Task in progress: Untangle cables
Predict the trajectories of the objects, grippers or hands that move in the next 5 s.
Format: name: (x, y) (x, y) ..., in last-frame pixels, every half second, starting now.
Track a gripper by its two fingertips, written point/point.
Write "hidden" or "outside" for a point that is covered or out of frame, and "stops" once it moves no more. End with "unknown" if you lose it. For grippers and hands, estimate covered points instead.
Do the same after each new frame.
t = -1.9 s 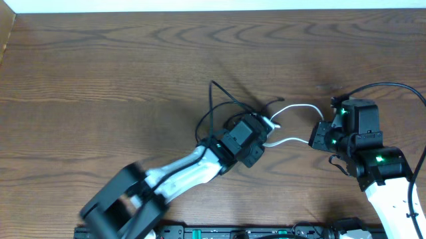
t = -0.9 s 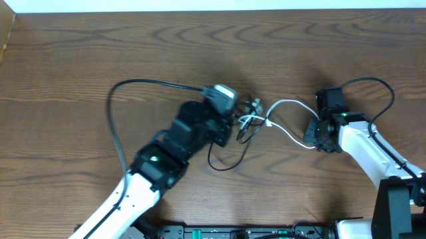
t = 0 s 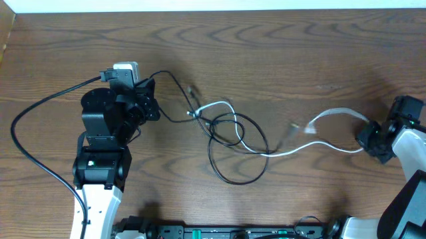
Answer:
white cable: (292, 131) (278, 123) (267, 116) (266, 116) (266, 116) (266, 115) (266, 114) (265, 115) (264, 117) (263, 118) (288, 105)
kinked black cable: (189, 110) (190, 112) (190, 114) (190, 117) (192, 121) (196, 124) (201, 126) (208, 127) (215, 127) (223, 127) (266, 103)
black cable with silver plug: (240, 146) (233, 145) (227, 143) (227, 143) (227, 143) (227, 143) (227, 143) (232, 142) (239, 140) (246, 138) (276, 105)
robot's left gripper: (151, 79)/(153, 79) (162, 82)/(163, 82) (169, 81)/(170, 81) (171, 88)/(172, 88) (174, 91)/(176, 92) (175, 100)/(178, 101) (179, 110)/(184, 111) (205, 135)/(213, 138) (207, 137)/(214, 140) (206, 136)/(215, 140) (207, 132)/(219, 137)
robot's right gripper: (363, 141)/(367, 144) (307, 114)/(323, 113) (262, 133)/(282, 125) (249, 124)/(272, 117) (240, 119)/(261, 116) (238, 130)/(261, 127) (240, 127)/(264, 123) (247, 137)/(262, 133) (245, 143)/(245, 143) (281, 121)/(281, 121) (317, 72)/(317, 72)

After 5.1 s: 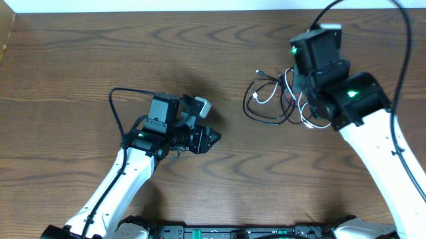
white cable: (294, 103) (292, 98) (284, 110) (284, 114) (280, 111) (278, 110) stops
kinked black cable: (274, 98) (264, 99) (258, 117) (259, 124) stops
black cable with silver plug: (282, 98) (290, 77) (285, 91) (275, 99) (265, 102) (261, 99) (260, 93) stops
robot's left gripper: (209, 130)/(220, 135) (217, 127)/(228, 134) (223, 125)/(233, 133) (223, 124)/(234, 131) (223, 124)/(234, 131) (222, 126)/(233, 133) (220, 127)/(232, 134) (219, 129)/(232, 136) stops
robot's right gripper: (318, 62)/(318, 62) (328, 15)/(328, 15) (304, 55)/(304, 55) (280, 27)/(280, 27) (253, 29)/(254, 29) (251, 48)/(286, 39) (268, 85)/(304, 83) (255, 108)/(286, 110) (263, 114)/(280, 120) (264, 114)/(280, 120) (273, 123)/(273, 123)

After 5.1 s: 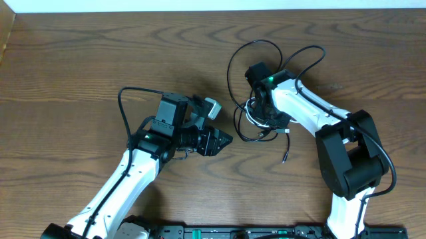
white cable: (276, 112) (276, 111) (276, 110) (277, 110) (277, 110) (277, 110) (277, 110) (277, 110) (279, 113) (285, 117) (299, 105)
kinked black cable: (257, 123) (257, 123) (257, 123) (257, 123) (257, 123) (257, 123) (257, 123) (257, 123) (259, 123) (264, 124) (287, 114)
black cable with silver plug: (260, 93) (260, 93) (260, 93) (260, 93) (260, 93) (260, 93) (260, 93) (260, 93) (262, 94) (266, 97) (273, 96)
robot's left gripper: (219, 132)/(232, 139) (219, 132)/(232, 140) (218, 133)/(231, 140) (218, 133)/(234, 142) (219, 133)/(235, 142) (219, 136)/(234, 144) stops
robot's right gripper: (273, 122)/(273, 122) (273, 109)/(273, 109) (295, 80)/(295, 80) (321, 67)/(321, 67) (314, 81)/(322, 82) (271, 91)/(299, 90) (263, 95)/(289, 94) (263, 111)/(288, 110) (270, 115)/(282, 115) (287, 121)/(287, 121) (301, 93)/(301, 93)

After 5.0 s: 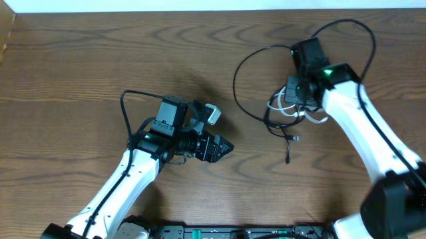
white cable: (298, 105) (312, 103) (312, 102) (288, 102) (274, 109) (274, 101) (274, 101) (274, 101) (275, 101) (277, 102) (282, 102)
kinked black cable: (286, 114) (305, 120) (308, 123) (304, 117) (292, 112) (279, 108) stops
black cable with silver plug: (272, 96) (291, 105) (298, 110) stops
robot's left gripper: (217, 139)/(233, 148) (218, 137)/(233, 146) (224, 130)/(240, 142) (236, 111)/(249, 130) (246, 107)/(258, 130) (248, 110)/(259, 132) (240, 115)/(255, 132) (207, 104)/(228, 109) (204, 105)/(225, 110) (203, 109)/(225, 113) (203, 111)/(224, 115)
robot's right gripper: (300, 95)/(300, 95) (313, 92)/(313, 92) (310, 85)/(310, 85) (281, 80)/(281, 80) (258, 84)/(258, 84) (300, 92)/(300, 92) (275, 93)/(296, 93) (253, 102)/(266, 97) (244, 115)/(258, 107) (244, 119)/(252, 114) (260, 114)/(260, 114)

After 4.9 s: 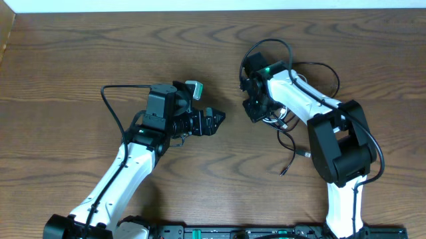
white cable: (282, 102) (273, 91) (264, 79) (267, 81) (264, 84) (265, 84) (262, 83) (262, 84) (264, 90) (270, 102) (267, 108)
kinked black cable: (282, 109) (276, 96) (271, 83) (268, 87) (266, 88) (264, 89) (262, 91) (261, 92) (260, 90) (248, 96) (227, 93)
black cable with silver plug: (298, 108) (288, 106) (272, 101) (268, 98) stops
robot's left gripper: (203, 111)/(224, 115) (204, 112)/(227, 116) (229, 93)/(243, 109) (232, 92)/(244, 110) (245, 97)/(255, 117) (262, 105)/(270, 134) (256, 94)/(270, 120) (270, 104)/(281, 128) (264, 108)/(265, 109) (248, 99)/(249, 99) (207, 84)/(208, 85)
robot's right gripper: (258, 116)/(258, 116) (273, 63)/(273, 63) (283, 43)/(283, 43) (278, 47)/(278, 47) (280, 50)/(280, 50) (277, 56)/(277, 56) (275, 60)/(275, 60) (273, 61)/(273, 61) (285, 65)/(285, 65) (306, 77)/(306, 77) (293, 91)/(308, 91)

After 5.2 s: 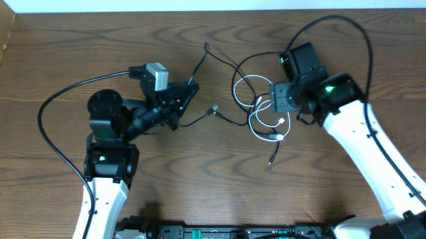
white cable: (264, 110) (264, 110) (264, 110) (267, 114) (274, 106) (367, 118) (373, 93) (379, 68) (418, 124) (421, 117) hidden
kinked black cable: (216, 90) (209, 94) (209, 95) (211, 99) (212, 102) (193, 102) (191, 103) (188, 104) (195, 106) (199, 106) (199, 106)
robot's left gripper: (195, 84)/(195, 85) (179, 85)/(179, 86) (180, 88)/(181, 89) (181, 95)/(182, 95) (179, 98)/(179, 99) (138, 92)/(139, 92) (128, 92)/(130, 92) (135, 95)/(137, 95) (151, 99)/(152, 99) (166, 101)/(167, 102) (167, 100)/(168, 100)
robot's right gripper: (271, 99)/(297, 96) (257, 121)/(273, 117) (243, 138)/(257, 133) (261, 137)/(261, 137) (303, 88)/(303, 88) (420, 103)/(420, 103) outside outside outside outside outside

